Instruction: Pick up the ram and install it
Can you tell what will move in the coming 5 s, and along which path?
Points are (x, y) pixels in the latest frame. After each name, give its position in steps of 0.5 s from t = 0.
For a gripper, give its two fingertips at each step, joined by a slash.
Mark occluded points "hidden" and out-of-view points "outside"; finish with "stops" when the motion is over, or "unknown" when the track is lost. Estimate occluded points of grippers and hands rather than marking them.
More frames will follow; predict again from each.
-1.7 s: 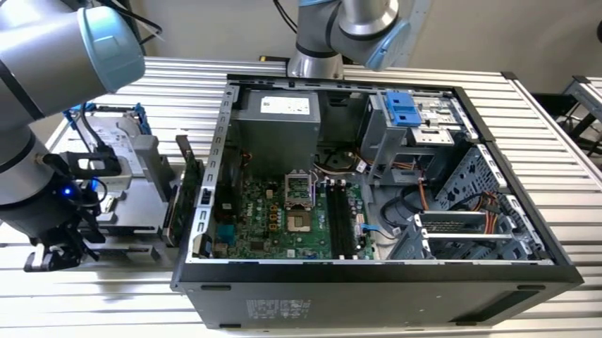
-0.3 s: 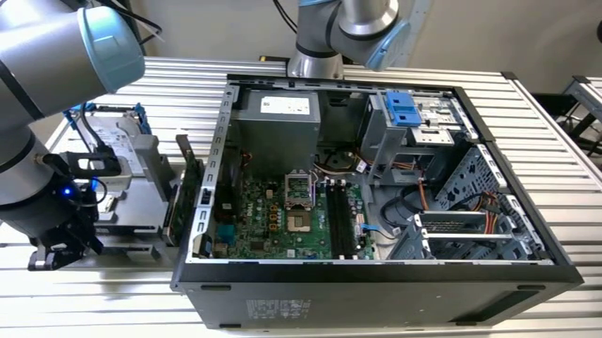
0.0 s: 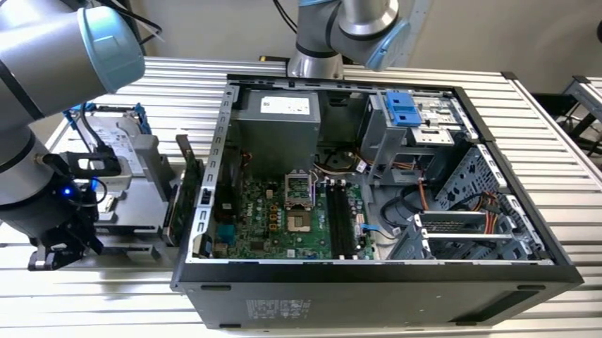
RAM stick: (103, 252) (103, 252) (103, 252) (103, 252) (102, 250) (101, 249) (99, 247) (97, 246) (96, 244) (94, 242) (92, 240)
gripper: (95, 254)/(95, 254) (95, 254)/(95, 254) (95, 254)/(95, 254) (95, 254)/(95, 254) (94, 253)/(94, 253) (93, 251)/(93, 251) (91, 250)/(91, 250) (89, 248)/(89, 248) (88, 247)/(88, 247) (86, 245)/(86, 245) (84, 243)/(84, 243)

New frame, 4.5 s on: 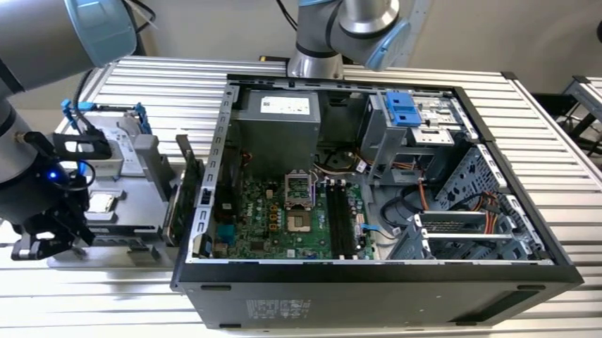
RAM stick: (94, 242) (92, 240) (91, 238) (89, 236) (88, 234) (86, 232) (85, 230) (83, 228) (82, 227) stops
gripper: (86, 245)/(86, 245) (84, 243)/(84, 243) (82, 241)/(82, 241) (80, 239)/(80, 239) (79, 238)/(79, 238) (77, 236)/(77, 236) (75, 233)/(75, 233) (73, 231)/(73, 231) (70, 229)/(70, 229) (68, 227)/(68, 227) (67, 226)/(67, 226)

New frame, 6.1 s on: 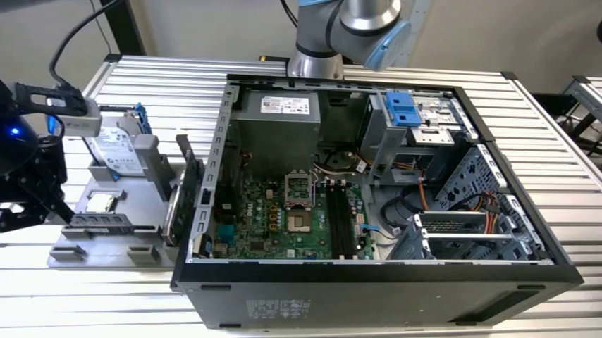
RAM stick: (76, 219) (74, 216) (73, 213) (73, 212) (71, 211) (71, 210) (70, 210) (69, 208) (67, 206) (64, 203) (62, 200)
gripper: (63, 222)/(63, 222) (61, 219)/(61, 219) (60, 216)/(60, 216) (60, 215)/(60, 215) (59, 213)/(59, 213) (58, 212)/(58, 212) (58, 212)/(58, 212) (56, 210)/(56, 210) (54, 208)/(54, 208) (52, 206)/(52, 206) (49, 203)/(49, 203)

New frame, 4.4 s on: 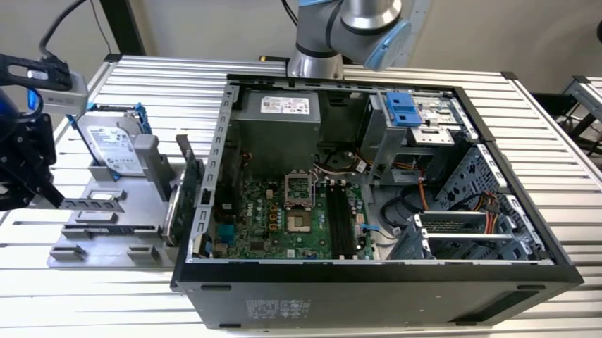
RAM stick: (65, 204) (62, 200) (59, 197) (56, 193) (54, 191) (51, 188) (49, 184) (46, 181) (43, 177) (39, 174) (36, 170)
gripper: (52, 206)/(52, 206) (49, 203)/(49, 203) (46, 200)/(46, 200) (42, 196)/(42, 196) (39, 192)/(39, 192) (36, 189)/(36, 189) (33, 186)/(33, 186) (30, 183)/(30, 183) (26, 180)/(26, 180) (22, 175)/(22, 175) (18, 172)/(18, 172)

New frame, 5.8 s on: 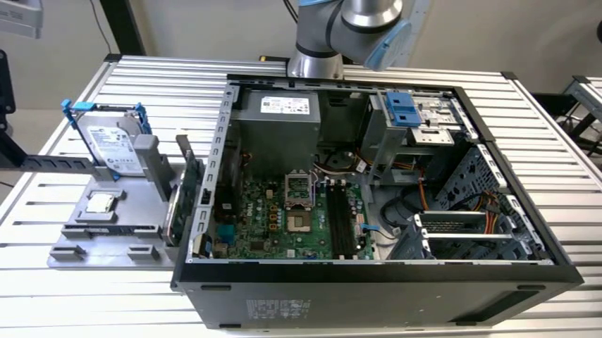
RAM stick: (31, 163) (29, 162) (29, 161) (29, 161) (34, 161) (41, 161) (51, 161) (53, 161) (55, 161) (58, 161) (63, 161)
gripper: (12, 165)/(12, 165) (10, 163)/(10, 163) (10, 163)/(10, 163) (10, 163)/(10, 163) (13, 163)/(13, 163) (22, 163)/(22, 163) (32, 163)/(32, 163) (37, 163)/(37, 163) (37, 163)/(37, 163) (39, 163)/(39, 163) (46, 163)/(46, 163)

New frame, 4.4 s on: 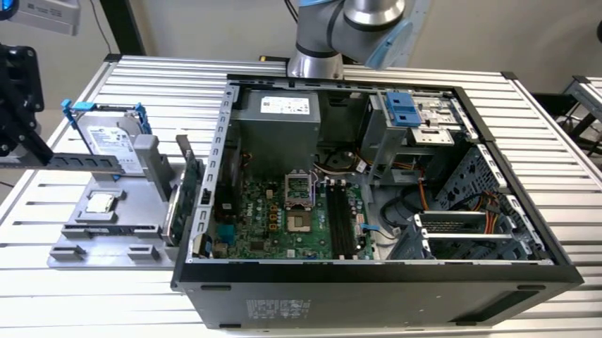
RAM stick: (56, 161) (62, 161) (67, 161) (72, 161) (79, 161) (85, 162) (93, 162) (103, 162) (113, 162) (122, 162) (132, 163)
gripper: (38, 163)/(38, 163) (44, 163)/(44, 163) (52, 163)/(52, 163) (58, 163)/(58, 163) (64, 163)/(64, 163) (70, 163)/(70, 163) (78, 163)/(78, 163) (88, 163)/(88, 163) (99, 163)/(99, 163) (108, 163)/(108, 163) (117, 163)/(117, 163)

